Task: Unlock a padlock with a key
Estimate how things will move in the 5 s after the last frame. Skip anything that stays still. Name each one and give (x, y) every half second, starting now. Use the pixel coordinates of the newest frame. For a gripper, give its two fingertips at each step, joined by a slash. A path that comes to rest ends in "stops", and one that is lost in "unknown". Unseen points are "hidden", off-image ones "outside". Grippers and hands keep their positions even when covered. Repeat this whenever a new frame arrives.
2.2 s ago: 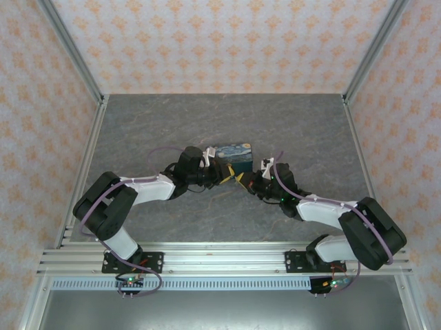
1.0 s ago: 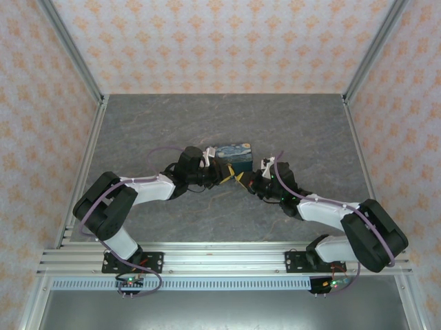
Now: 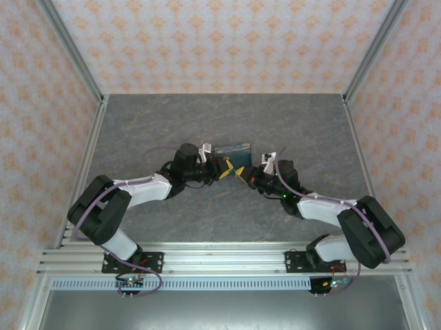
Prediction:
blue Starry Night tin box: (229, 158) (229, 157) (228, 156) (228, 156) (227, 155) (226, 154) stops
small blue padlock: (233, 171) (232, 169) (232, 168) (231, 168) (231, 167) (231, 165) stops
small metal key: (236, 173) (236, 170) (236, 168) (235, 168) (235, 166) (234, 164) (233, 162) stops
robot's left gripper: (233, 170)/(233, 169) (232, 170)/(233, 169) (232, 168)/(232, 167) (231, 168)/(232, 167) (232, 166)/(232, 164) (231, 163)/(231, 162) stops
robot's right gripper: (236, 173)/(236, 173) (236, 172)/(236, 172) (236, 169)/(236, 169) (235, 168)/(235, 168) (235, 167)/(235, 167) (232, 164)/(232, 164) (232, 163)/(232, 163) stops

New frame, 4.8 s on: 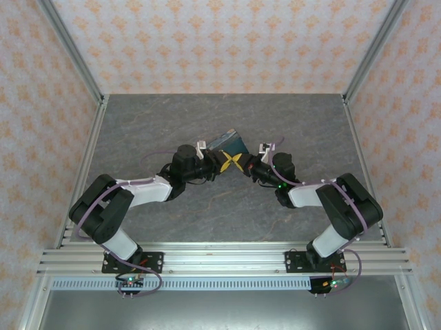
blue Starry Night tin box: (226, 151) (225, 152) (224, 154) (226, 156) (228, 159) stops
small blue padlock: (231, 162) (230, 163) (230, 169) (233, 176) (232, 178) (233, 179) hidden (233, 177) (233, 178) hidden hidden
small metal key: (234, 160) (233, 160) hidden (237, 178) hidden hidden hidden hidden hidden hidden hidden
robot's left gripper: (232, 161)/(233, 160) (231, 161)/(232, 160) (231, 169)/(232, 168) (233, 176)/(234, 175) stops
robot's right gripper: (231, 160)/(231, 160) (229, 160)/(229, 160) (229, 168)/(232, 173) (238, 175)/(246, 179) (235, 189)/(245, 184) (236, 189)/(245, 183) (231, 182)/(237, 178) (235, 180)/(237, 179) (237, 185)/(244, 180) (233, 187)/(240, 182) (230, 184)/(235, 179)

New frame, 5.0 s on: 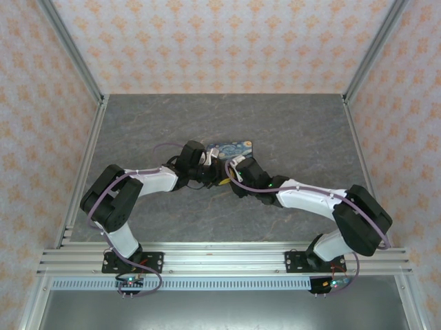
robot's left gripper: (233, 179)/(234, 178) (233, 177)/(234, 177) (229, 187)/(233, 185) (219, 187)/(231, 182) (209, 171)/(225, 166) (207, 165)/(223, 160) (204, 165)/(220, 160) (203, 164)/(220, 160) stops
robot's right gripper: (230, 183)/(235, 180) (230, 183)/(239, 176) (234, 187)/(245, 183) (230, 184)/(241, 183) (232, 168)/(243, 168) (234, 181)/(244, 179) (229, 182)/(239, 179) (231, 182)/(237, 180) (232, 184)/(237, 182) (234, 186)/(239, 185) (237, 186)/(237, 186)

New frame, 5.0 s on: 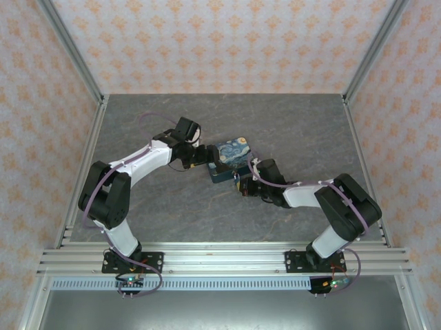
blue Starry Night tin box: (230, 159) (231, 159) (232, 157) (233, 156) (232, 154) (232, 150) (240, 141) (244, 143) (247, 145) stops
small blue padlock: (237, 179) (238, 177) (239, 173) (241, 170) (243, 166) (246, 160) (254, 152) (257, 157) (260, 159) (261, 159) (266, 153)
robot's left gripper: (200, 163)/(217, 159) (197, 163)/(216, 163) (198, 165)/(217, 166) (201, 165)/(219, 165) (202, 165)/(220, 165) (203, 165)/(221, 165) (198, 178)/(215, 178) (200, 169)/(218, 169) (216, 150)/(235, 151) (221, 148)/(240, 153) (223, 147)/(241, 153)
robot's right gripper: (237, 186)/(237, 186) (237, 185)/(237, 185) (236, 182)/(236, 182) (236, 178)/(236, 178) (239, 173)/(239, 173) (241, 167)/(241, 167) (248, 156)/(248, 156) (253, 163)/(253, 163) (254, 166)/(254, 166) (254, 166)/(254, 167) (259, 161)/(259, 161)

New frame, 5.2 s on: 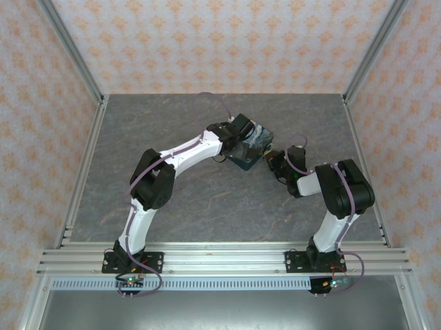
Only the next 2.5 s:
small blue padlock: (268, 148) (273, 162) (274, 177) stops
small metal key: hidden (268, 170) (270, 185) stops
robot's left gripper: (224, 148)/(241, 153) (224, 150)/(243, 155) (207, 154)/(231, 159) (155, 148)/(183, 148) (128, 153)/(154, 150) (127, 156)/(152, 153)
robot's right gripper: (263, 154)/(263, 154) (267, 168)/(267, 168) (275, 171)/(284, 181) (296, 144)/(319, 156) (306, 153)/(331, 159) (297, 153)/(321, 156)

